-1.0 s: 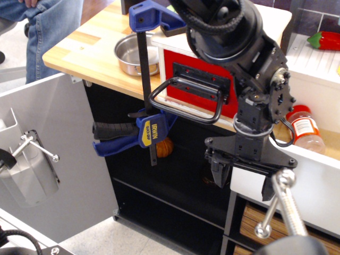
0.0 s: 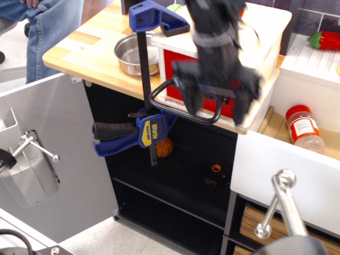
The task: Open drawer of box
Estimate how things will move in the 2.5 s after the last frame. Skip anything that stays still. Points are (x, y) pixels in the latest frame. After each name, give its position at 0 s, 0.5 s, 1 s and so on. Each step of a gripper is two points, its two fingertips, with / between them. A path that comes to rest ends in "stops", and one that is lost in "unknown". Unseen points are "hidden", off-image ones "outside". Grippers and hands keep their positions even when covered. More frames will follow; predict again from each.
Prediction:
red-front wooden drawer with black handle: (201, 85) (201, 85) (201, 85) (201, 85) (195, 92) (185, 109)
black robot gripper: (193, 114)/(239, 124) (178, 98)/(217, 112) (169, 103)/(204, 120) (167, 109)/(201, 124) (156, 122)/(192, 137) (132, 155)/(170, 171)

